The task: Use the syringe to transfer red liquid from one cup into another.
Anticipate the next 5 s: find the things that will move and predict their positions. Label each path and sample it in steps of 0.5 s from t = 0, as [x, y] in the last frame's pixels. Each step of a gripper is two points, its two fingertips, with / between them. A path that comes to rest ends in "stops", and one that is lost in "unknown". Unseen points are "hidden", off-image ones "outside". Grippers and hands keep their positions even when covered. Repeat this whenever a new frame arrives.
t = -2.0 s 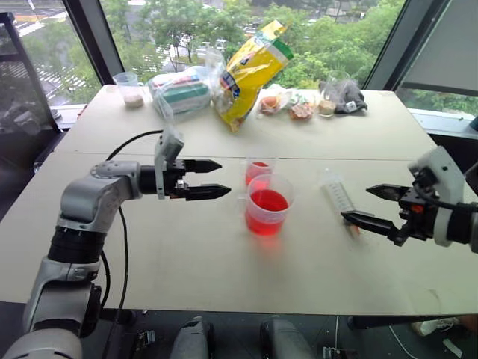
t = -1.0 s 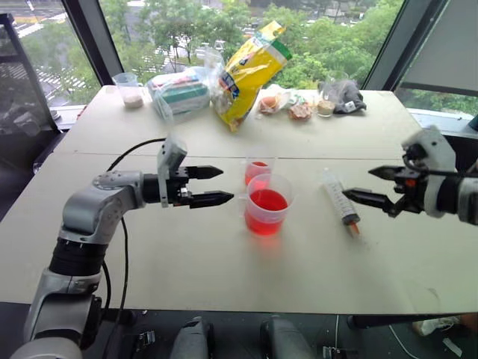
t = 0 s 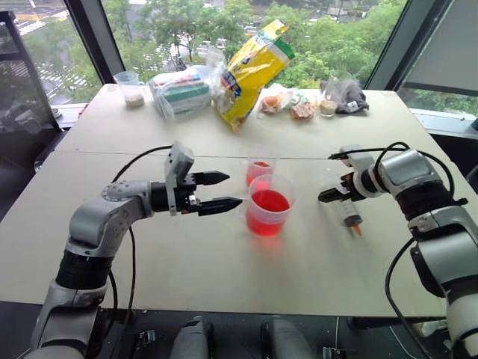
clear plastic syringe: [341, 201] [344, 203] [329, 91] [279, 153] [271, 178] [271, 179] [273, 180] [276, 179] [278, 176] [276, 171] [274, 160]
left gripper: [230, 177]/[243, 200] [226, 167]/[238, 191] [229, 149]/[239, 172] [244, 142]/[251, 167] [258, 141]/[262, 168] [264, 142]/[266, 169] [278, 147]/[281, 165] [281, 145]/[284, 148] [283, 139]/[286, 142] [282, 133]/[286, 143] [264, 129]/[270, 150]
right gripper: [318, 198]/[342, 186] [323, 198]/[340, 191] [308, 88]/[347, 76] [263, 150]/[292, 143] [256, 173]/[281, 164] [255, 175]/[280, 166] [258, 176]/[282, 166] [261, 175]/[285, 166] [263, 175]/[288, 166] [261, 174]/[286, 165] [258, 165]/[284, 155]

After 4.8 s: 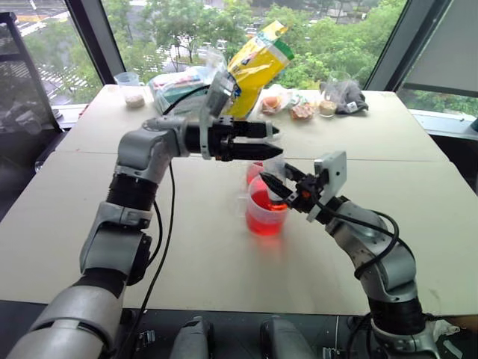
clear plastic syringe: [274, 168] [273, 148] [286, 84] [272, 103] [268, 116] [267, 120] [266, 123] [266, 127] [267, 126] [267, 122] [273, 106]
left gripper: [280, 131]/[284, 151] [240, 127]/[250, 148] [222, 122]/[235, 143] [226, 95]/[243, 117] [249, 84]/[267, 103] [269, 82]/[282, 95] [273, 87]/[278, 92] [270, 94]/[275, 97] [268, 96]/[274, 101] [257, 101]/[267, 114] [220, 123]/[233, 142]
right gripper: [259, 173]/[284, 163] [255, 152]/[284, 144] [269, 88]/[300, 81] [258, 104]/[282, 101] [254, 117]/[276, 113] [253, 122]/[276, 116] [253, 124]/[275, 118] [253, 127]/[275, 121] [253, 124]/[276, 118] [254, 118]/[277, 113] [258, 104]/[283, 98]

